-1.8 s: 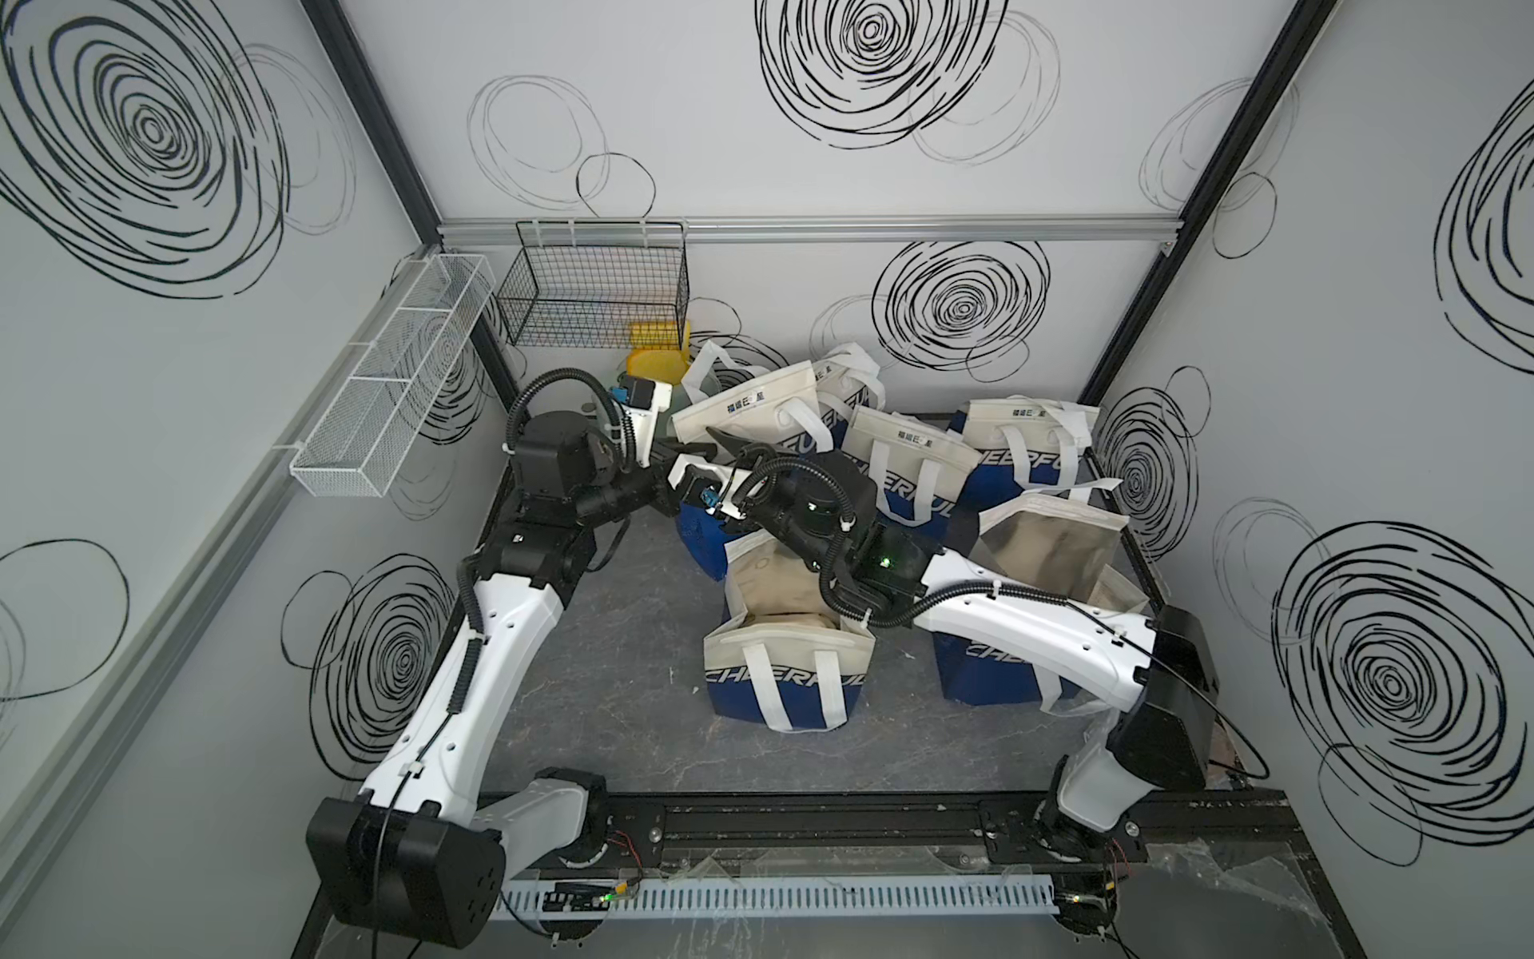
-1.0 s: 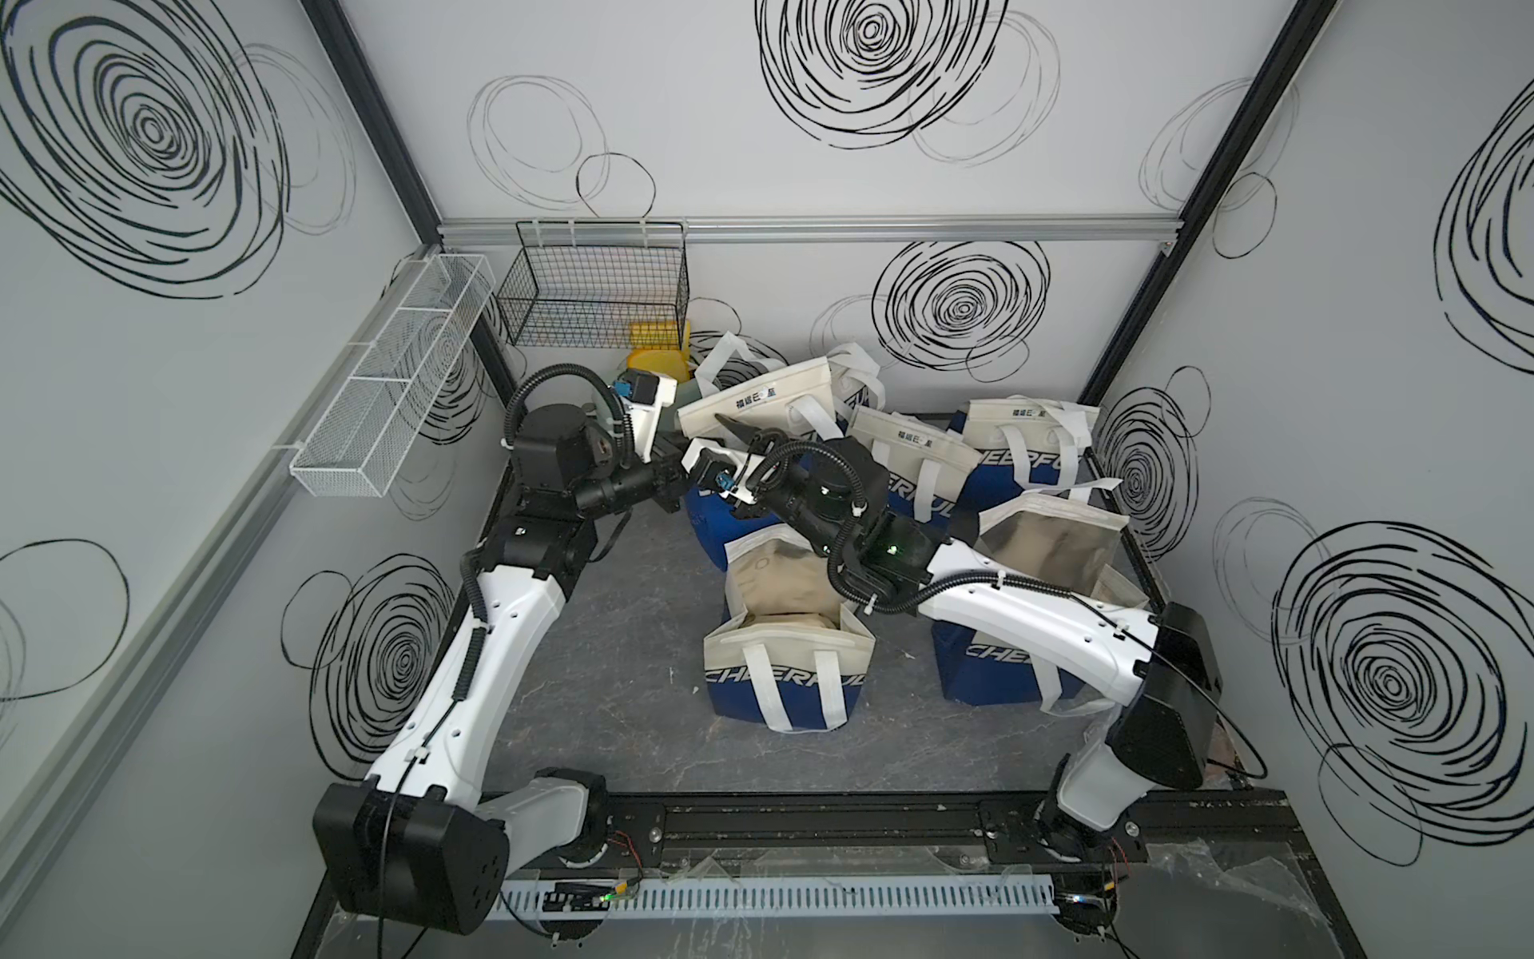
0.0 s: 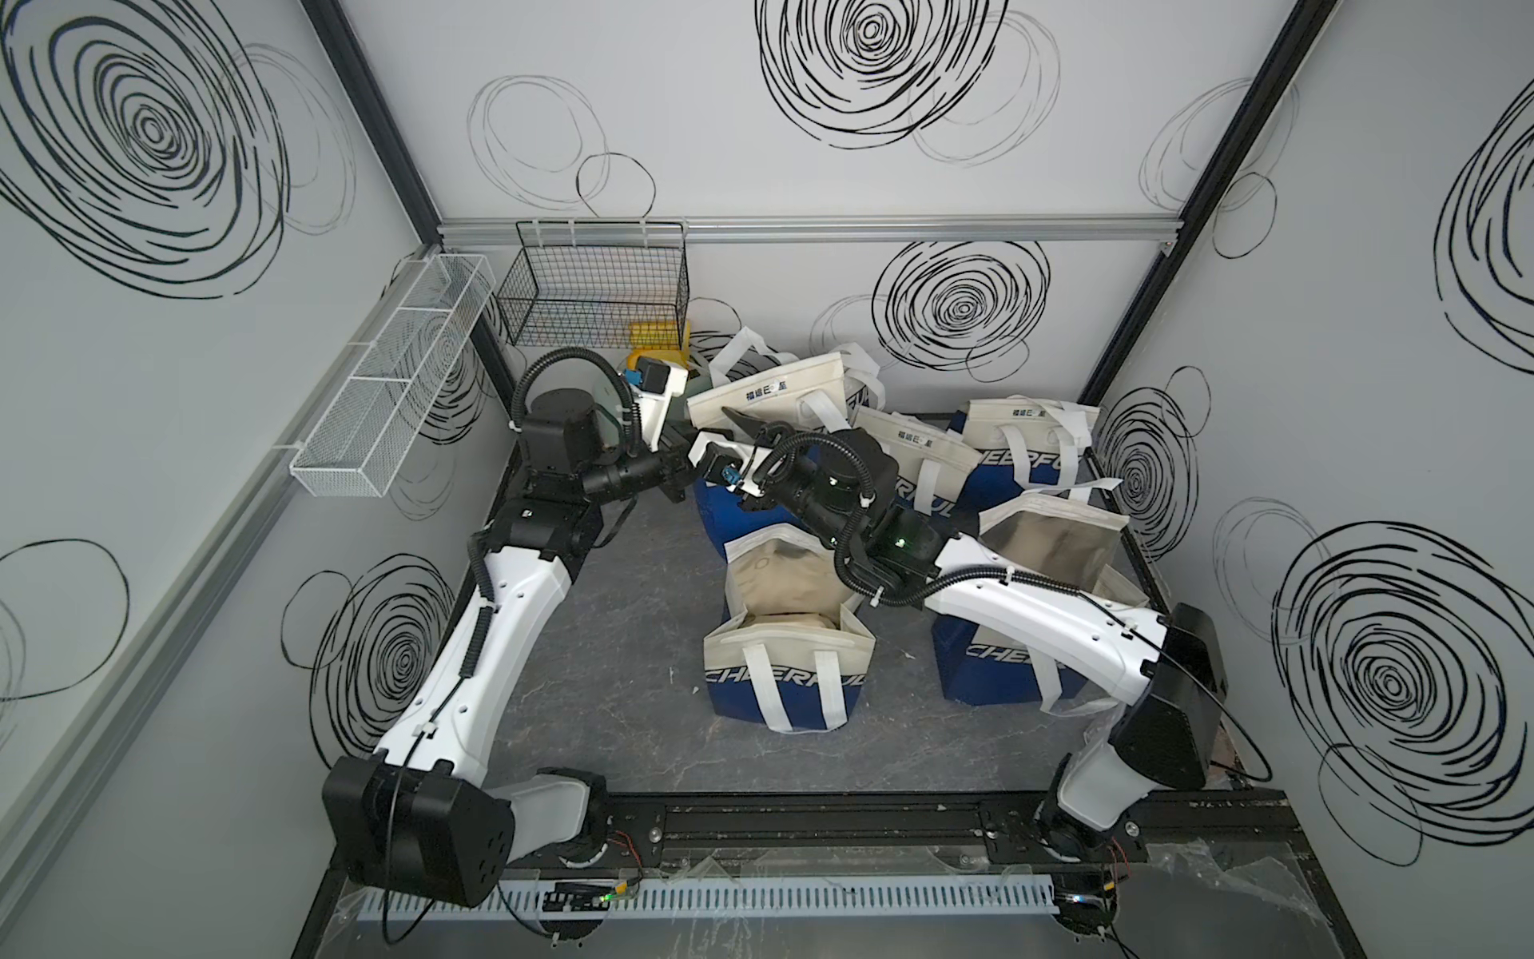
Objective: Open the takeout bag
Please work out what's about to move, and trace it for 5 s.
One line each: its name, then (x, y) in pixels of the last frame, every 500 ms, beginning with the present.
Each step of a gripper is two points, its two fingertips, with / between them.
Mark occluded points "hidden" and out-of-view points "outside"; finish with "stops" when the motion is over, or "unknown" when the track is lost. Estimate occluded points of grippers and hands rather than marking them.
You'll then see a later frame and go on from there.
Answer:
blue and cream takeout bag: (765, 453) (766, 445) (768, 441) (775, 449) (777, 453) (777, 453) (759, 471) (732, 501) stops
left gripper: (729, 434)/(724, 458) (730, 425)/(727, 442) (731, 418)/(728, 430) (731, 421)/(728, 435) (741, 429)/(736, 441) (743, 429)/(736, 441) (729, 446)/(723, 459) (706, 489)/(705, 500) (705, 525)/(705, 535) stops
right gripper: (721, 408)/(731, 420) (748, 382)/(758, 394) (763, 368)/(773, 380) (736, 393)/(746, 404) (729, 400)/(738, 410) (729, 400)/(739, 410) (756, 383)/(766, 395) (806, 364)/(815, 376) (836, 376)/(844, 386) (845, 378)/(852, 390) (835, 387)/(843, 397)

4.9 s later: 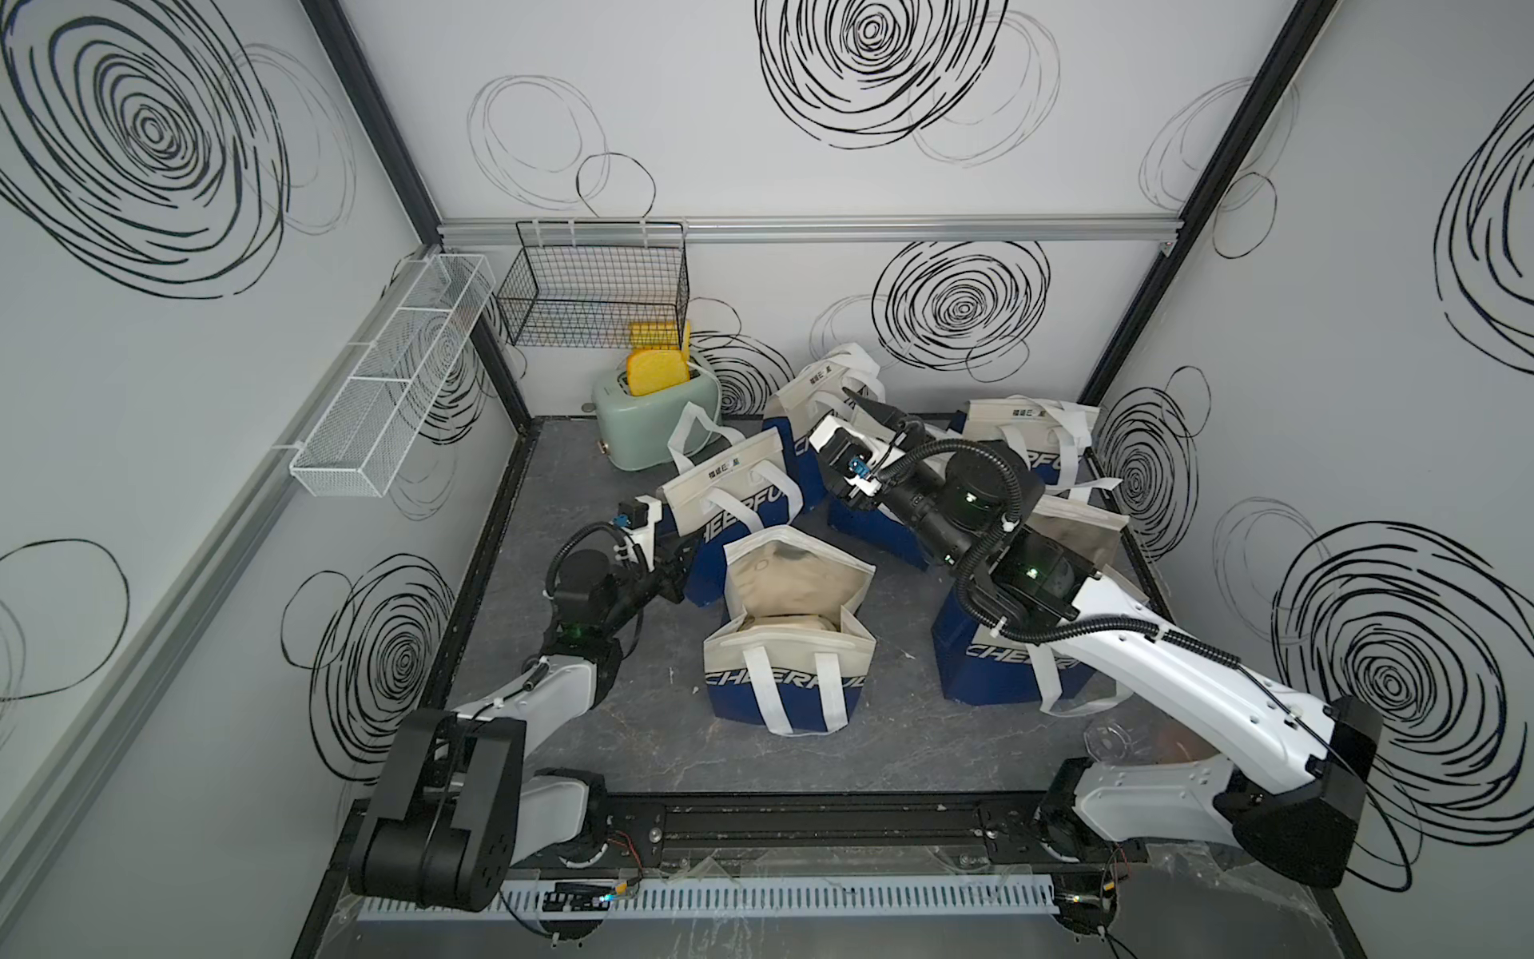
blue and cream takeout bag: (729, 508) (727, 493) (729, 441) (731, 441) (724, 465) (724, 463) (726, 461) (728, 467) (730, 471) (726, 473) (722, 480)
left gripper: (702, 530)/(702, 539) (697, 509)/(699, 519) (688, 465)/(693, 475) (690, 458)/(698, 470) (690, 448)/(700, 458) (693, 441)/(702, 451) (696, 441)/(705, 452) (698, 453)/(706, 466) (699, 461)/(706, 474) (697, 463)/(702, 473) (695, 473)/(696, 482)
right gripper: (841, 388)/(848, 398) (812, 383)/(821, 395) (760, 415)/(769, 422) (695, 405)/(705, 415) (686, 396)/(695, 405) (700, 384)/(709, 396) (697, 385)/(707, 397) (682, 394)/(691, 406) (686, 396)/(694, 409) (727, 375)/(732, 390) (736, 394)/(743, 407)

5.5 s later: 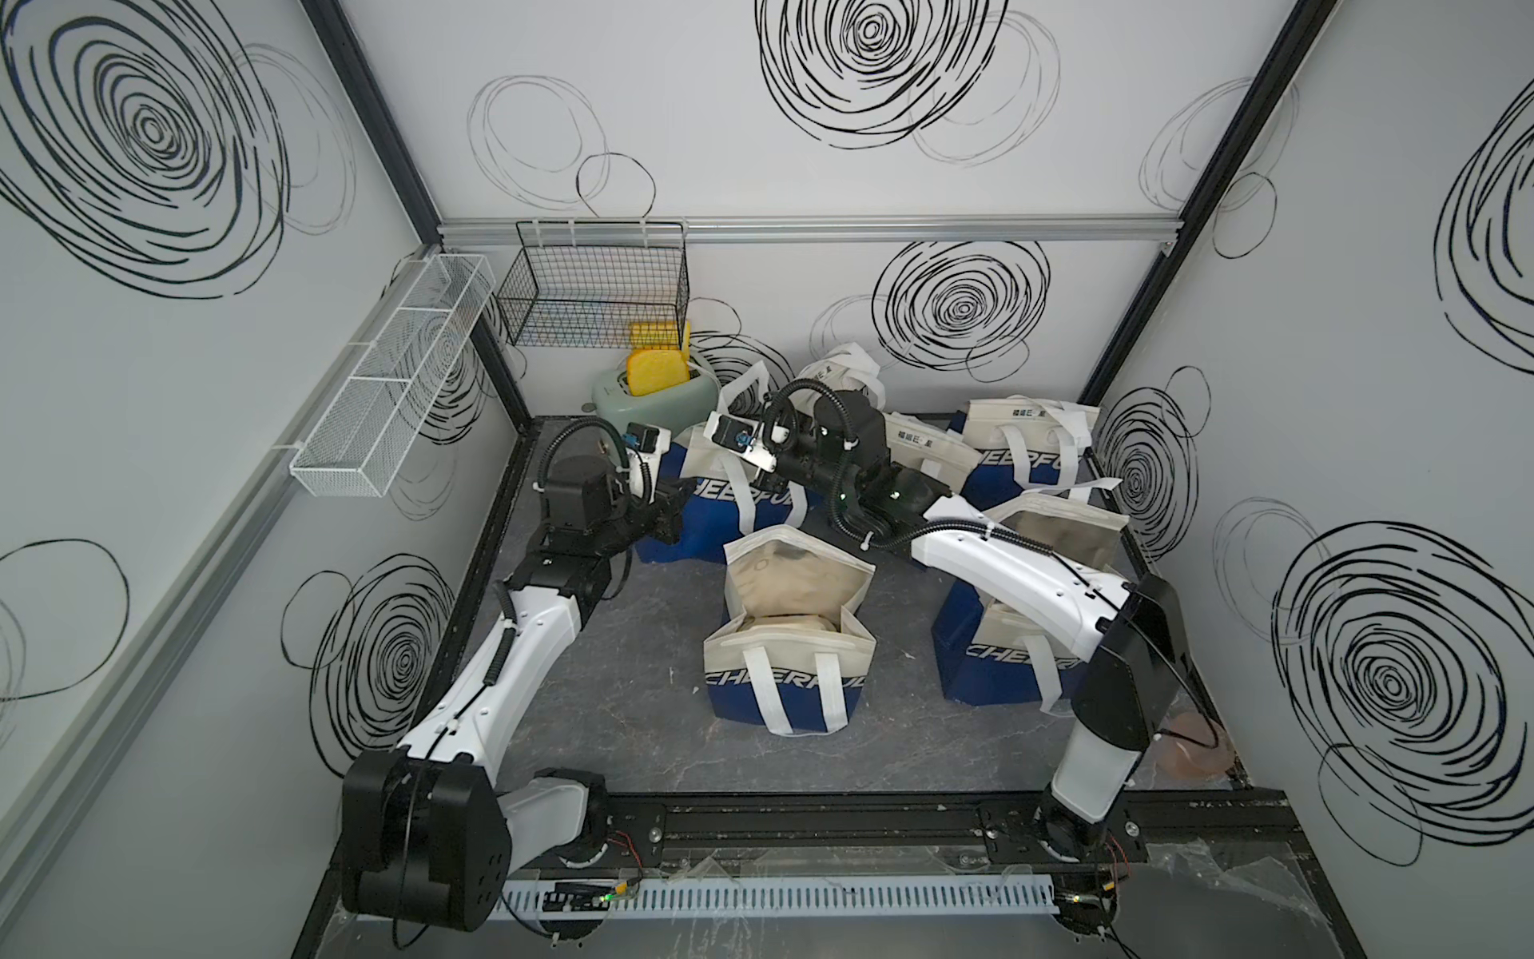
right gripper: (743, 400)/(750, 412) (735, 402)/(742, 414) (715, 416)/(725, 425) (709, 419)/(719, 426) (709, 415)/(719, 422) (706, 419)/(716, 426) (715, 413)/(723, 423) (722, 414)/(730, 424) (724, 429)/(731, 439) (724, 444)/(731, 453) (731, 456)/(741, 465)

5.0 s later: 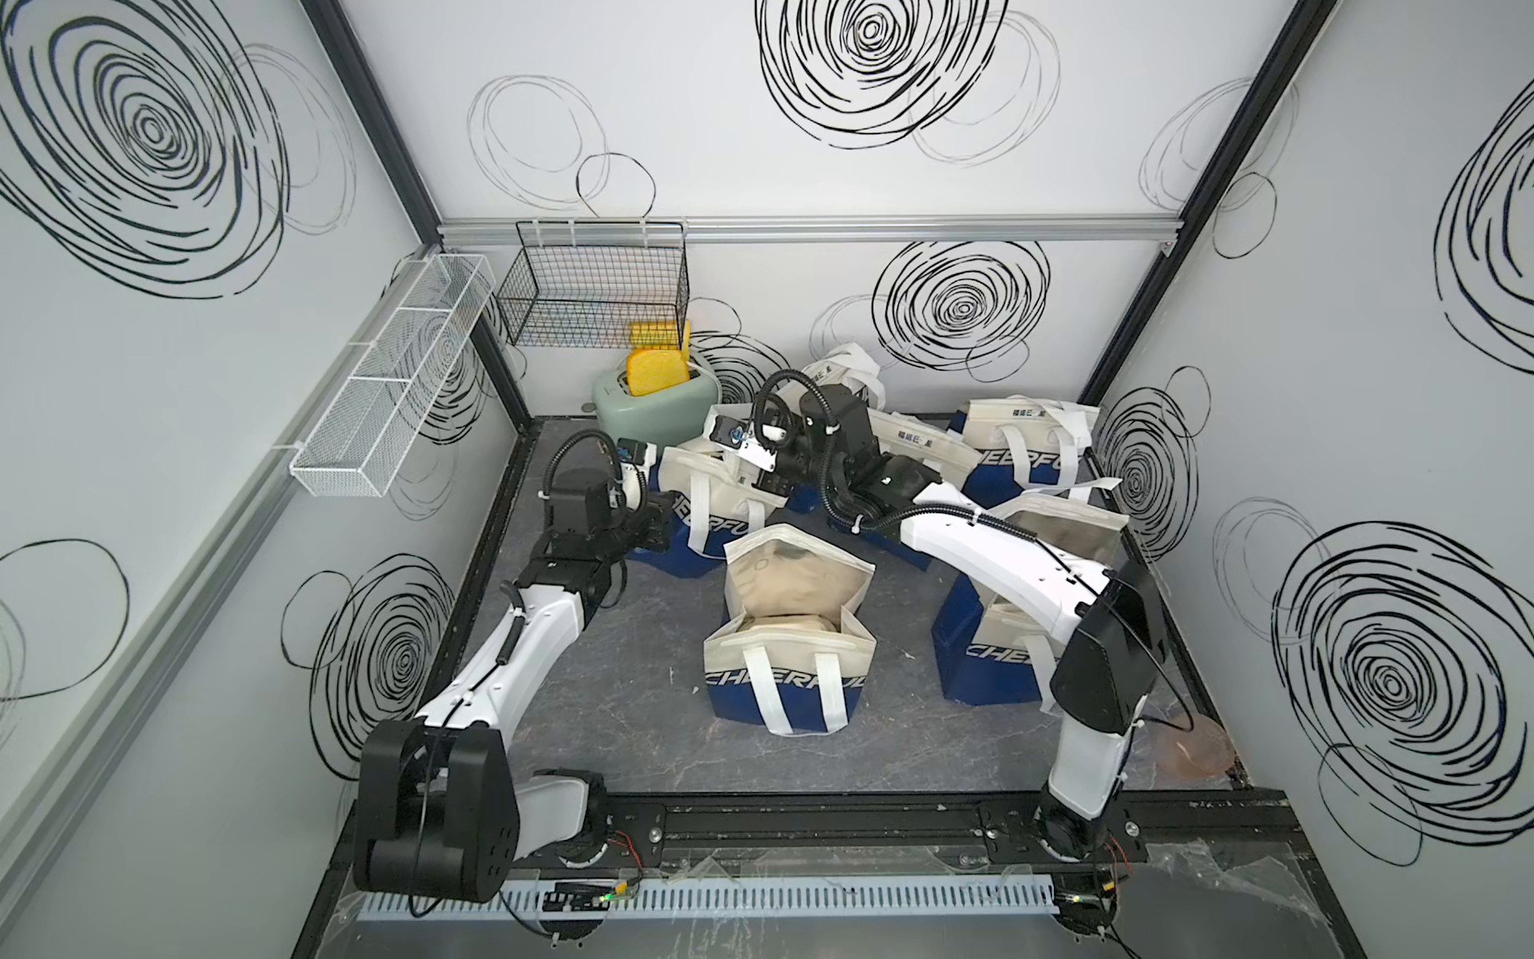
blue and cream takeout bag: (707, 508) (710, 509) (713, 510) (715, 511) (717, 511) (714, 515) (712, 515) (688, 520) (685, 522) (681, 525) (658, 512)
left gripper: (678, 494)/(681, 506) (685, 496)/(685, 508) (691, 498)/(690, 510) (695, 500)/(693, 511) (695, 501)/(693, 511) (695, 506)/(693, 515) (693, 506)/(690, 515) (657, 501)/(654, 515) (645, 505)/(645, 520) (633, 510)/(635, 524) (613, 516)/(619, 537)

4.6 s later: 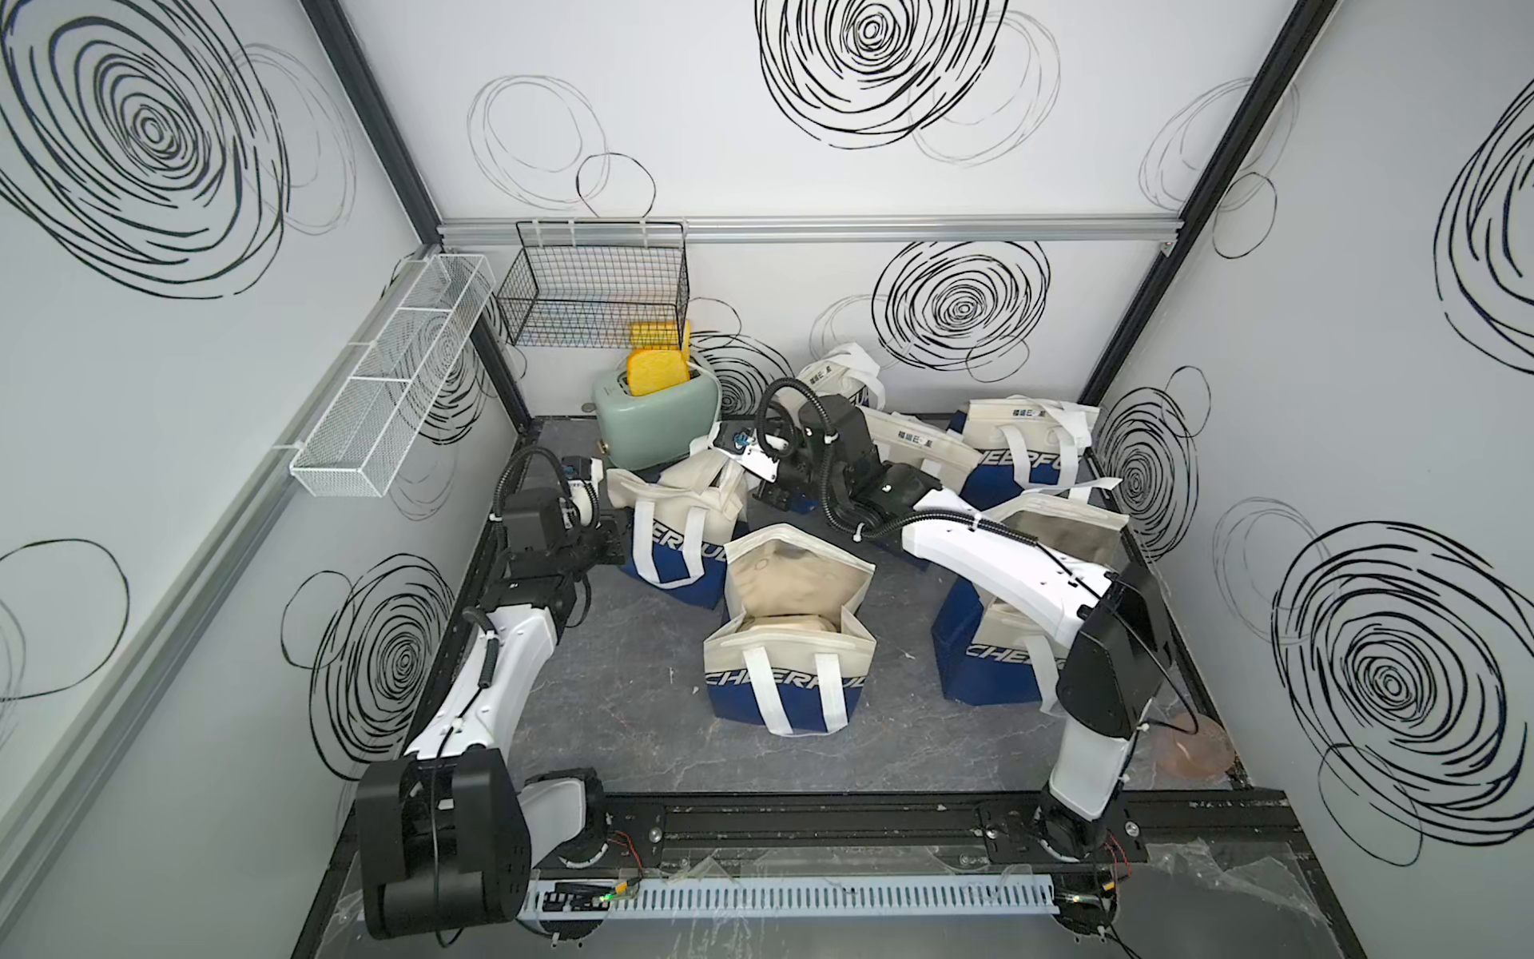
blue and cream takeout bag: (681, 525) (652, 508) (671, 508) (700, 520) (708, 499) (712, 499) (715, 500) (719, 504) stops
left gripper: (630, 511)/(633, 525) (609, 518)/(616, 539) (623, 523)/(628, 544) (664, 527)/(662, 539) stops
right gripper: (729, 458)/(738, 470) (719, 446)/(729, 460) (705, 453)/(712, 463) (717, 439)/(724, 448) (720, 415)/(727, 427) (732, 422)/(740, 433) (729, 450)/(737, 459) (733, 445)/(740, 455) (737, 444)/(744, 454) (744, 459)/(751, 469) (756, 478)/(763, 487)

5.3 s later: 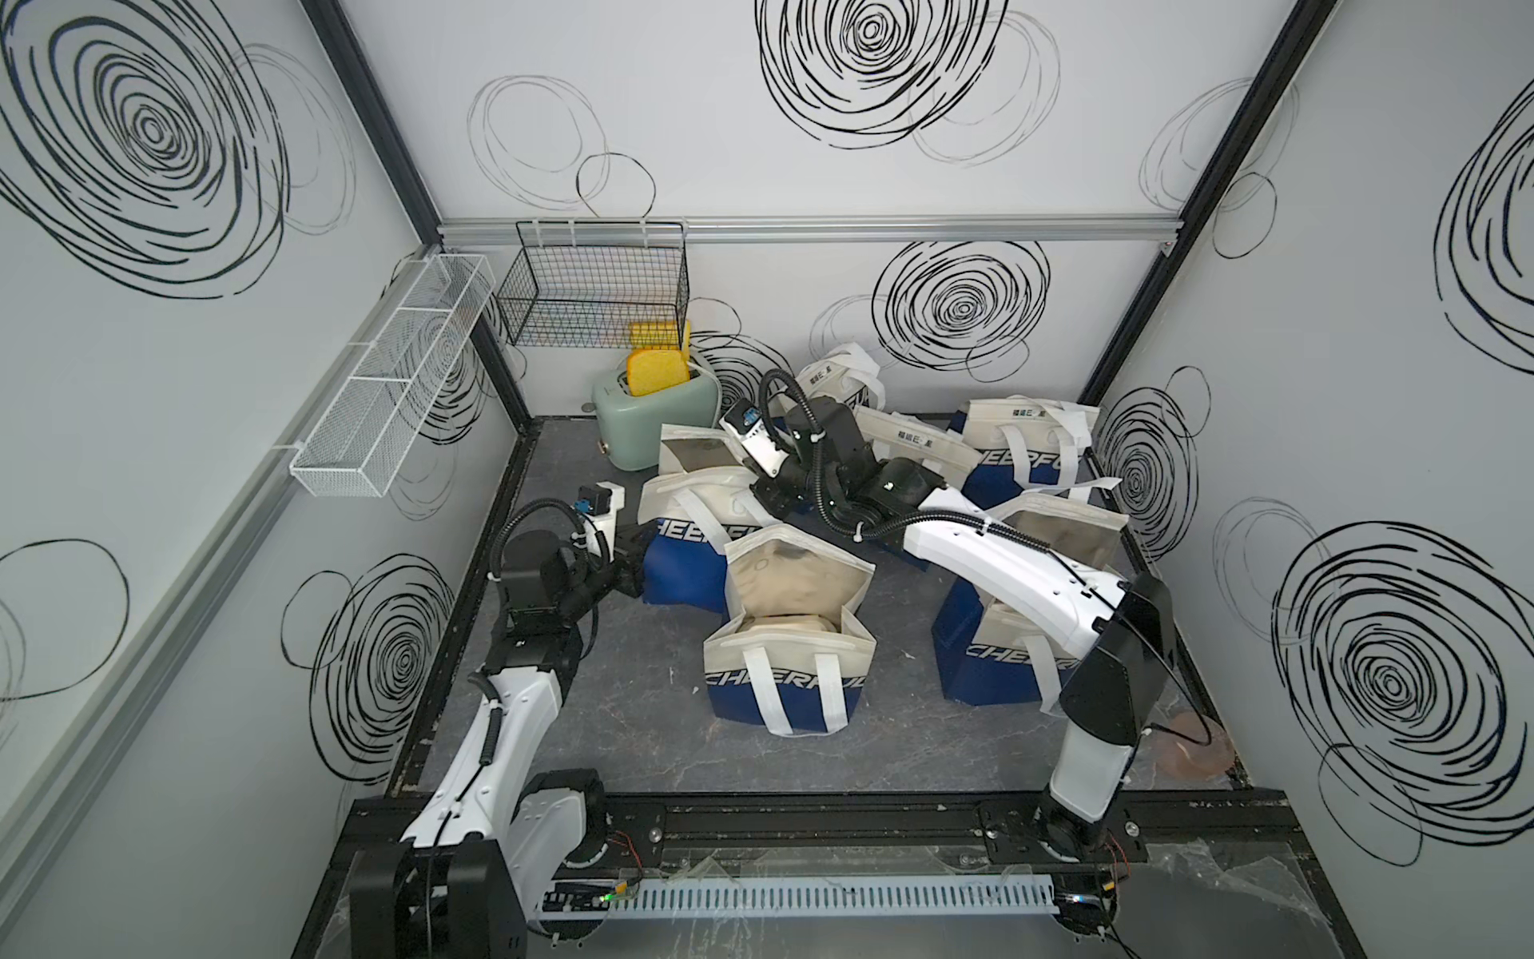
blue and cream takeout bag: (707, 518) (688, 518) (674, 518) (665, 508) (663, 500) (677, 508) stops
left gripper: (657, 525)/(657, 537) (631, 522)/(634, 537) (623, 522)/(627, 537) (623, 526)/(628, 540) (627, 531)/(632, 544) (647, 544)/(648, 556) (644, 554)/(650, 570) (630, 558)/(642, 584) (602, 549)/(620, 587) (592, 535)/(612, 582) (594, 528)/(613, 579)
right gripper: (750, 487)/(757, 494) (759, 476)/(766, 485) (730, 471)/(737, 482) (714, 481)/(723, 493) (764, 474)/(775, 491) (820, 462)/(834, 485) (849, 455)/(867, 490) (872, 495)/(901, 535) (888, 559)/(920, 598) (879, 620)/(910, 660) (860, 643)/(888, 686)

